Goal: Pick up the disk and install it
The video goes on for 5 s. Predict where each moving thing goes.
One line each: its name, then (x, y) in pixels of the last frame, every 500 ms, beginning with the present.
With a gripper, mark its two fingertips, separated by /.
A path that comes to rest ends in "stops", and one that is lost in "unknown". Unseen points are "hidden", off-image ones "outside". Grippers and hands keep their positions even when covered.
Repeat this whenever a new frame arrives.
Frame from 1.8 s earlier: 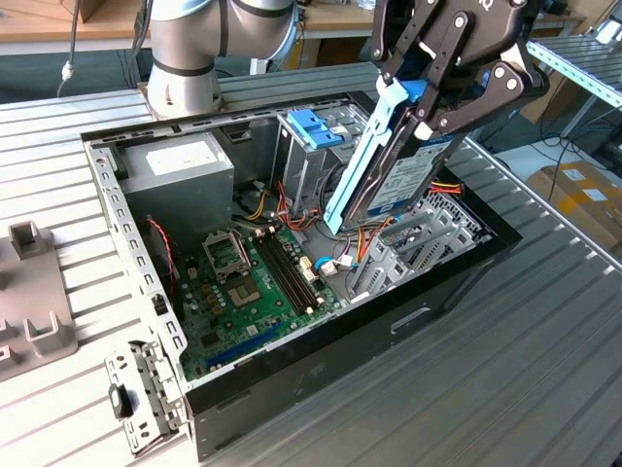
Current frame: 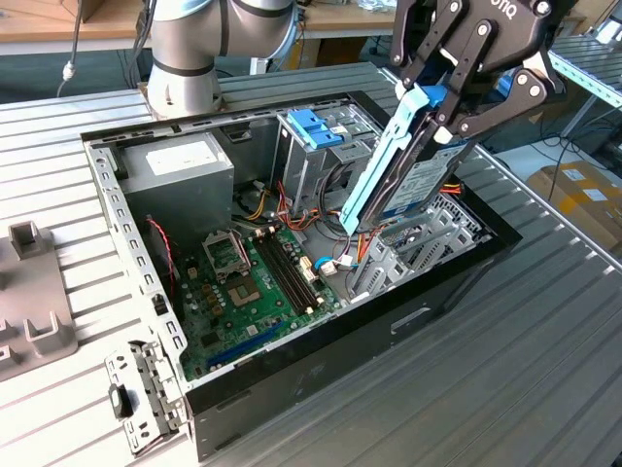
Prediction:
hard disk in blue caddy: (424, 156) (429, 157) (435, 158) (440, 159) (445, 159) (447, 161) (448, 162) (448, 163) (449, 164) stops
gripper: (400, 132)/(419, 156) (405, 133)/(425, 156) (411, 134)/(431, 157) (418, 134)/(438, 157) (422, 135)/(442, 158) (424, 136)/(443, 158) (425, 137)/(445, 160) (426, 138)/(445, 161) (427, 139)/(446, 162) stops

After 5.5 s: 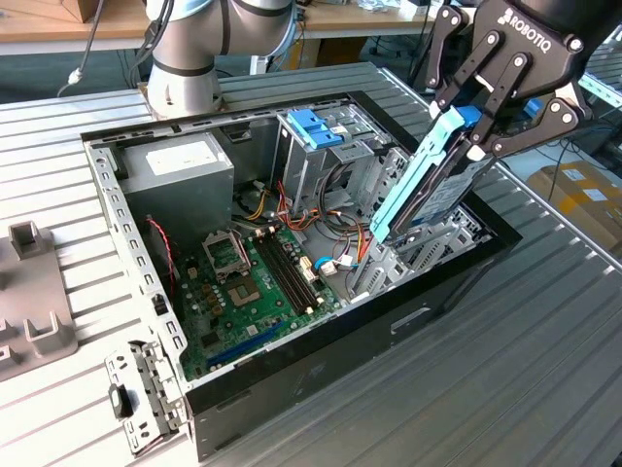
hard disk in blue caddy: (452, 170) (454, 172) (456, 173) (458, 174) (461, 175) (463, 175) (465, 175) (467, 175) (468, 175) stops
gripper: (431, 145)/(450, 168) (432, 147)/(451, 169) (433, 149)/(452, 171) (436, 151)/(455, 173) (441, 150)/(459, 172) (443, 150)/(462, 172) (446, 150)/(465, 171) (448, 150)/(467, 171) (450, 150)/(469, 171) stops

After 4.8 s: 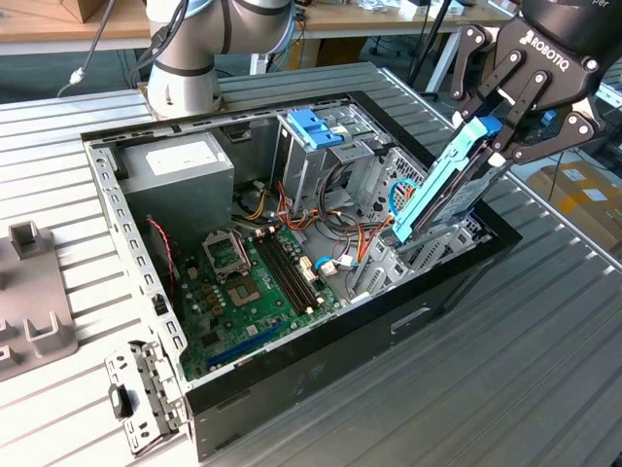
hard disk in blue caddy: (471, 175) (473, 175) (475, 175) (476, 175) (474, 176) (473, 176) (469, 177) (465, 178) (461, 180) (457, 182) (453, 185)
gripper: (453, 150)/(471, 171) (455, 150)/(473, 171) (457, 150)/(475, 171) (459, 150)/(477, 170) (458, 150)/(476, 170) (456, 151)/(474, 171) (453, 154)/(472, 173) (450, 155)/(468, 175) (447, 156)/(465, 175) (442, 157)/(460, 176) (440, 161)/(457, 180)

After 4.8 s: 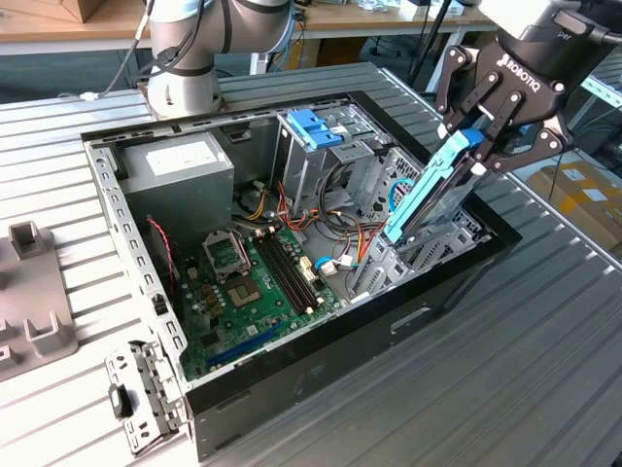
hard disk in blue caddy: (455, 183) (451, 189) (446, 194) (442, 200) (441, 202) (440, 203) (439, 205) stops
gripper: (441, 159)/(459, 178) (438, 163)/(456, 182) (436, 167)/(453, 186) (432, 173)/(449, 192) (428, 180)/(445, 199) (428, 181)/(444, 200) (427, 182)/(443, 201) stops

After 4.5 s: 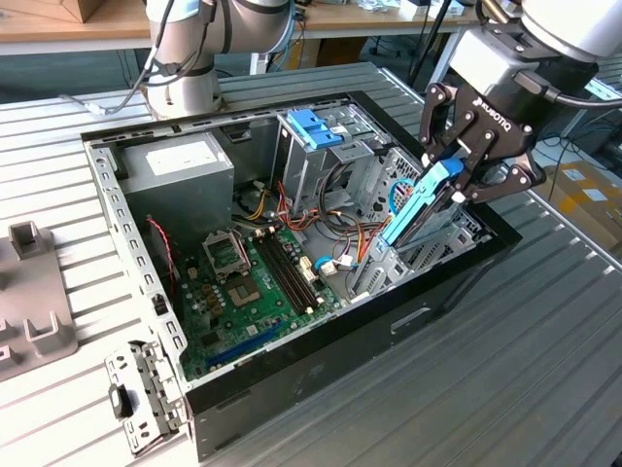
hard disk in blue caddy: (436, 207) (436, 208) (436, 209) (435, 209) (435, 210) (435, 210) (430, 215) (420, 226) (410, 237) (400, 248) (398, 250)

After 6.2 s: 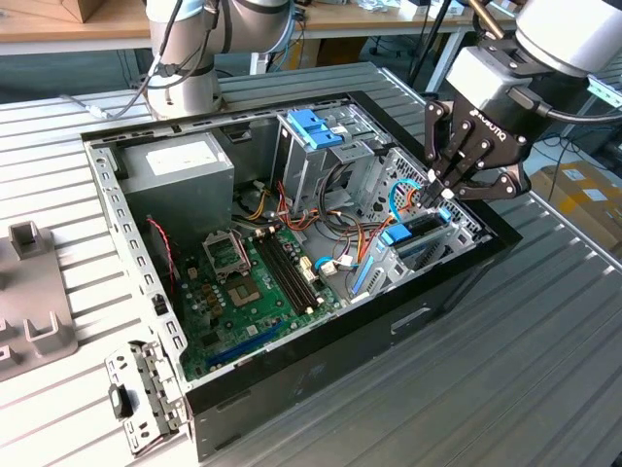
gripper: (432, 200)/(432, 200) (434, 199)/(434, 200) (437, 198)/(438, 198) (442, 196)/(442, 197) (445, 195)/(445, 196) (449, 194)/(449, 195) (453, 193)/(453, 193) (456, 192)/(457, 192) (459, 191)/(459, 191) (462, 189)/(462, 190) (466, 188)/(466, 188)

